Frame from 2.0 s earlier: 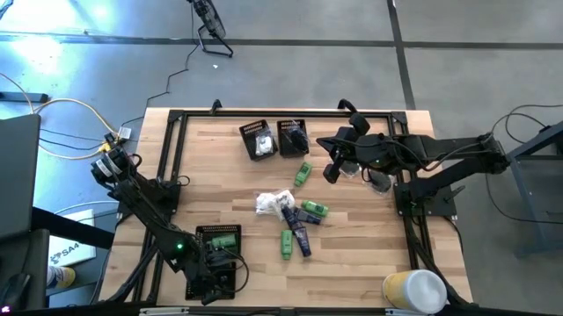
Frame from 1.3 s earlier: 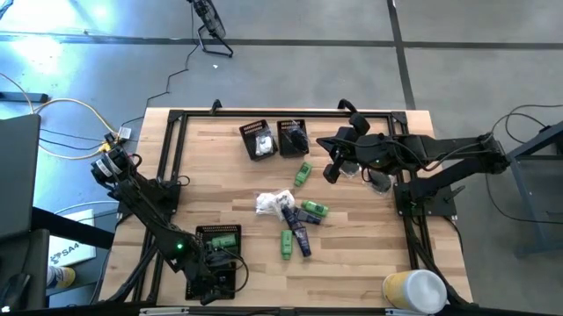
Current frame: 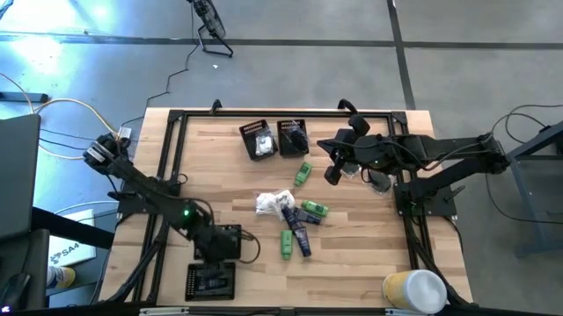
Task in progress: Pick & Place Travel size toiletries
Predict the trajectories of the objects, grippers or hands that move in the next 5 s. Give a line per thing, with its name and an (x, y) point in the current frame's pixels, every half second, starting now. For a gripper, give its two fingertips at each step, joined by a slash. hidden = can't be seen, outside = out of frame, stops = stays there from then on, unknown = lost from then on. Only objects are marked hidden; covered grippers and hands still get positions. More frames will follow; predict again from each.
robot's left gripper: (221, 266)/(221, 268) (230, 208)/(230, 208) (234, 152)/(234, 152) (237, 140)/(237, 140) (245, 131)/(245, 131) (245, 129)/(245, 129) (257, 133)/(257, 133) (266, 162)/(266, 162) (267, 171)/(267, 171) (263, 149)/(263, 149) (259, 139)/(259, 139)
robot's right gripper: (318, 143)/(318, 143) (319, 145)/(319, 145) (319, 138)/(319, 138) (319, 137)/(319, 137) (320, 136)/(320, 136) (321, 138)/(321, 138) (319, 144)/(319, 144) (320, 153)/(320, 153) (327, 153)/(327, 153) (340, 161)/(340, 161) (349, 168)/(349, 168)

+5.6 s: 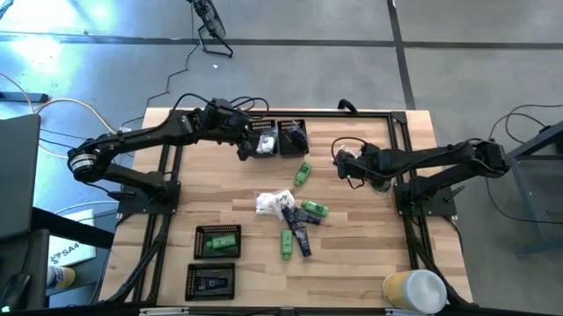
dark round item in clear wrapper: (347, 162) (347, 161) (347, 160) (347, 159) (347, 159) (340, 164) (333, 168) (326, 169) stops
robot's right gripper: (346, 162)/(355, 167) (347, 160)/(356, 165) (341, 165)/(350, 168) (342, 161)/(343, 161) (348, 167)/(348, 167) (338, 171)/(338, 171) (327, 175)/(327, 175) (336, 173)/(337, 173) (337, 176)/(337, 176) (340, 174)/(340, 174) (343, 178)/(343, 178)

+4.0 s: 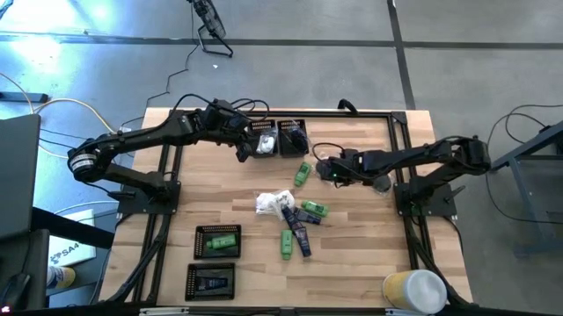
dark round item in clear wrapper: (326, 169) (326, 169) (326, 169) (326, 169) (326, 169) (326, 168) (325, 167) (325, 167) (315, 165) stops
robot's right gripper: (337, 176)/(337, 176) (340, 174)/(340, 174) (343, 178)/(343, 178) (345, 178)/(345, 178) (343, 181)/(348, 181) (336, 176)/(344, 179) (336, 173)/(342, 177) (331, 173)/(337, 175) (324, 173)/(326, 173) (320, 176)/(320, 176) (308, 172)/(308, 172)

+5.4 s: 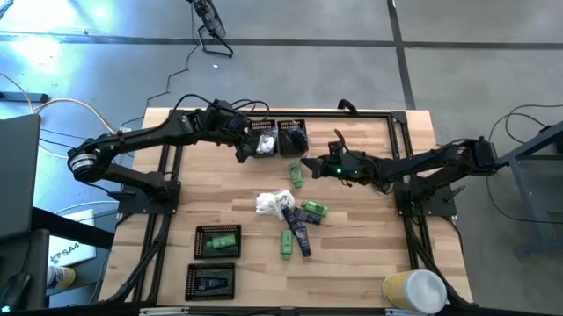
dark round item in clear wrapper: (313, 166) (299, 146) (298, 139) (297, 135) stops
robot's right gripper: (300, 159)/(300, 159) (299, 140)/(299, 140) (299, 136)/(299, 136) (293, 129)/(293, 129) (295, 136)/(295, 136) (297, 135)/(301, 134) (304, 134)/(308, 133) (307, 150)/(308, 150) (299, 160)/(300, 159) (299, 162)/(299, 162) (308, 181)/(309, 181)

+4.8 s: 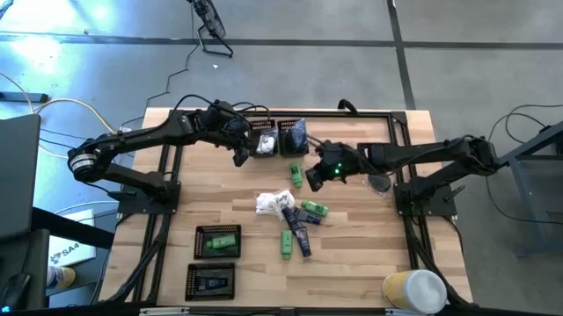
small green bottle: (315, 208) (315, 208) (315, 208) (315, 208) (315, 208) hidden hidden hidden hidden (303, 201) (286, 190)
robot's left gripper: (257, 146)/(257, 146) (261, 151)/(261, 151) (275, 178)/(275, 178) (274, 181)/(274, 181) (275, 183)/(275, 183) (274, 185)/(274, 185) (273, 189)/(273, 189) (250, 172)/(250, 172) (237, 169)/(237, 169) (231, 182)/(231, 182) (239, 185)/(239, 185)
robot's right gripper: (306, 173)/(306, 173) (309, 189)/(309, 189) (310, 189)/(310, 189) (311, 207)/(313, 197) (313, 213)/(316, 201) (314, 213)/(318, 202) (313, 215)/(316, 204) (312, 214)/(315, 205) (311, 214)/(313, 206) (303, 209)/(306, 201) (283, 196)/(286, 189)

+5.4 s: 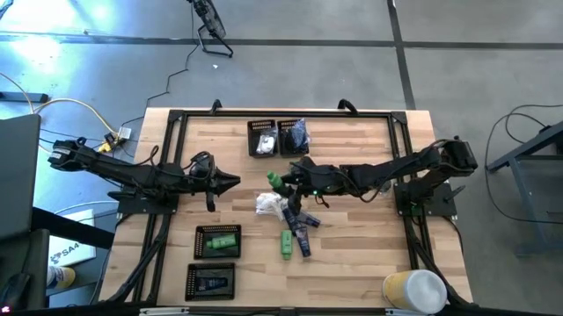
robot's left gripper: (241, 179)/(241, 181) (251, 174)/(251, 186) (274, 175)/(273, 186) (279, 175)/(277, 187) (278, 174)/(277, 183) stops
robot's right gripper: (274, 189)/(277, 181) (273, 189)/(276, 181) (273, 190)/(276, 182) (273, 190)/(276, 182) (273, 190)/(275, 182) (273, 191)/(276, 182) (273, 191)/(276, 182) (273, 191)/(276, 182) (273, 191)/(276, 182) (273, 195)/(276, 185) (284, 199)/(288, 186)

